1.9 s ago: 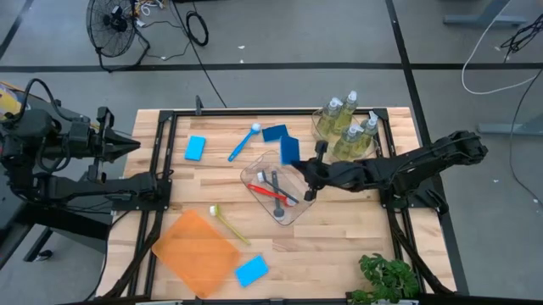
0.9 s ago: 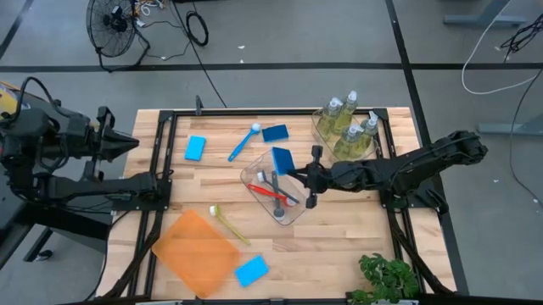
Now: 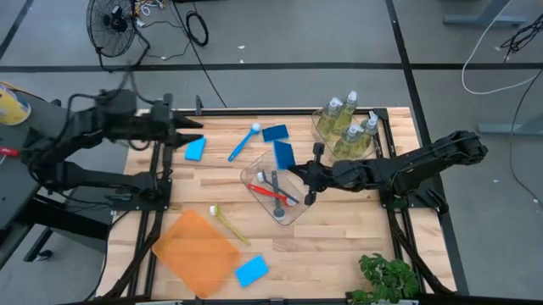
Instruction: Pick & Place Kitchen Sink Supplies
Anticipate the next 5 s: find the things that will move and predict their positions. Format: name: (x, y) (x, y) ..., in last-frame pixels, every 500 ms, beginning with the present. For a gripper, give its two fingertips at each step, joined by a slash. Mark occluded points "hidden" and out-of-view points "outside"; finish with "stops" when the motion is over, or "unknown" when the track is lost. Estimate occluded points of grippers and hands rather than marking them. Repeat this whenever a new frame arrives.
blue sponge: (284, 156) (272, 165) (272, 167) (271, 172) (271, 175) (269, 177) (259, 190) (249, 202) (207, 238) (193, 259) (189, 266)
robot's left gripper: (203, 127)/(204, 137) (236, 129)/(234, 147) (260, 153)/(255, 170) (271, 168)/(265, 184) (273, 173)/(269, 181) (272, 176)/(272, 177) (268, 176)/(268, 177) (245, 197)/(244, 198) (202, 230)/(202, 231) (188, 252)/(188, 253) (185, 260)/(185, 260)
robot's right gripper: (288, 168)/(288, 168) (282, 176)/(282, 176) (282, 174)/(282, 174) (282, 179)/(282, 179) (282, 179)/(282, 179) (282, 180)/(282, 179) (281, 179)/(281, 168) stops

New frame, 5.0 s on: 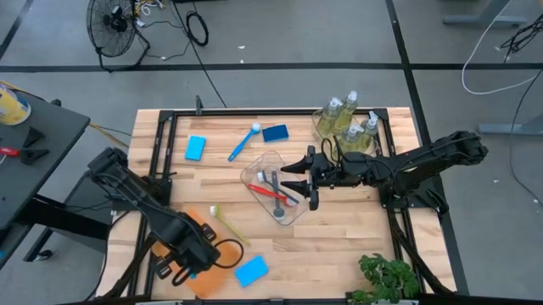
robot's left gripper: (185, 260)/(185, 260) (182, 255)/(182, 255) (181, 255)/(180, 255) (178, 258)/(175, 260) (179, 255)/(171, 262) (179, 243)/(170, 251) (204, 213)/(197, 222) (223, 181)/(221, 190) (234, 139)/(235, 148) (238, 114)/(241, 123) (238, 113)/(241, 121)
robot's right gripper: (281, 182)/(281, 170) (281, 183)/(281, 170) (281, 183)/(281, 170) (281, 183)/(281, 170) (281, 183)/(281, 171) (281, 183)/(281, 171) (281, 180)/(282, 167) (281, 172)/(284, 162) (285, 146)/(291, 137) (289, 132)/(295, 124) (291, 123)/(296, 112)

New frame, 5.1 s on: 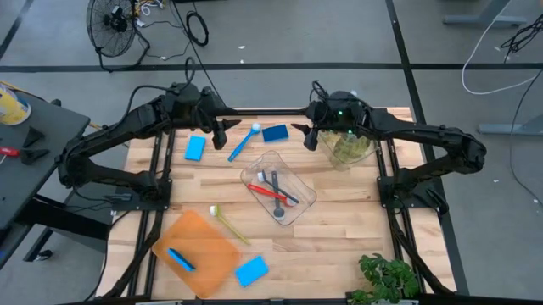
robot's right gripper: (292, 124)/(296, 113) (283, 125)/(285, 112) (283, 130)/(283, 118) (283, 139)/(282, 128) (285, 143)/(283, 133) (291, 140)/(287, 130) stops

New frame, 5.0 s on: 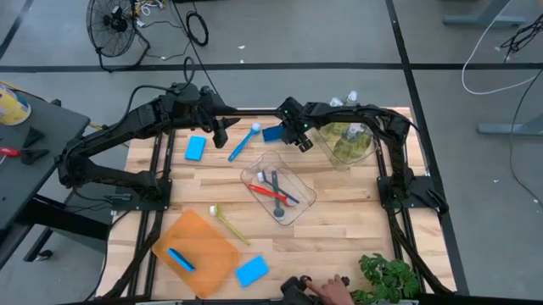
blue sponge: (275, 133) (275, 133) (276, 132) (276, 125) (276, 108) (276, 92) (267, 87) (260, 95) (256, 101) stops
robot's left gripper: (237, 111)/(240, 119) (237, 111)/(240, 120) (237, 111)/(240, 120) (237, 111)/(240, 119) (238, 109)/(241, 117) (243, 99)/(246, 108) (242, 100)/(246, 106) (242, 101)/(246, 105) (243, 103)/(247, 106) stops
robot's right gripper: (290, 141)/(285, 133) (289, 141)/(284, 134) (288, 137)/(287, 136) (288, 130)/(288, 130) (286, 116)/(286, 116) (289, 100)/(289, 100) (283, 92)/(283, 92) (276, 101)/(276, 101) (272, 106)/(272, 106) stops

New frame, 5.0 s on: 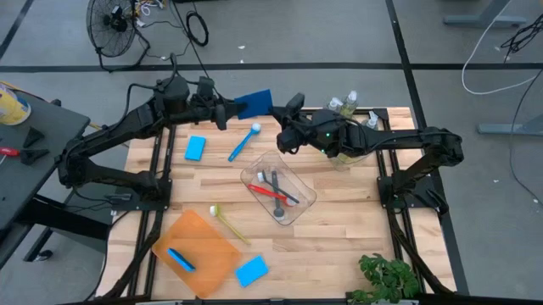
blue sponge: (254, 104) (252, 102) (242, 106) (223, 149) (205, 191) (191, 214) (192, 235) (192, 242) (193, 242) (195, 239) (195, 238)
robot's left gripper: (247, 104)/(247, 105) (246, 102)/(247, 103) (235, 106)/(235, 107) (222, 147)/(222, 148) (200, 189)/(199, 189) (188, 208)/(188, 208) (193, 232)/(193, 232) (192, 239)/(191, 240) (193, 238)/(192, 240) (196, 233)/(191, 242) (193, 229)/(189, 239)
robot's right gripper: (270, 110)/(270, 109) (267, 116)/(268, 107) (279, 105)/(285, 91) (275, 138)/(279, 123) (278, 150)/(281, 135) stops

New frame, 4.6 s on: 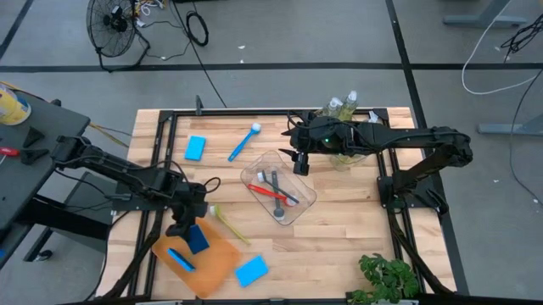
robot's left gripper: (195, 233)/(190, 242) (193, 228)/(189, 239) (191, 224)/(187, 236) (193, 215)/(189, 228) (213, 179)/(212, 194) (220, 144)/(225, 158) (215, 117)/(224, 127) (213, 113)/(222, 122) (220, 114)/(228, 124) (231, 119)/(238, 130) (235, 123)/(243, 132)
robot's right gripper: (280, 150)/(282, 135) (279, 149)/(281, 134) (279, 149)/(281, 134) (279, 149)/(281, 134) (279, 149)/(281, 134) (279, 149)/(282, 134) (279, 149)/(282, 134) (279, 147)/(282, 132) (281, 139)/(285, 125) (287, 140)/(290, 126) (287, 140)/(290, 127)

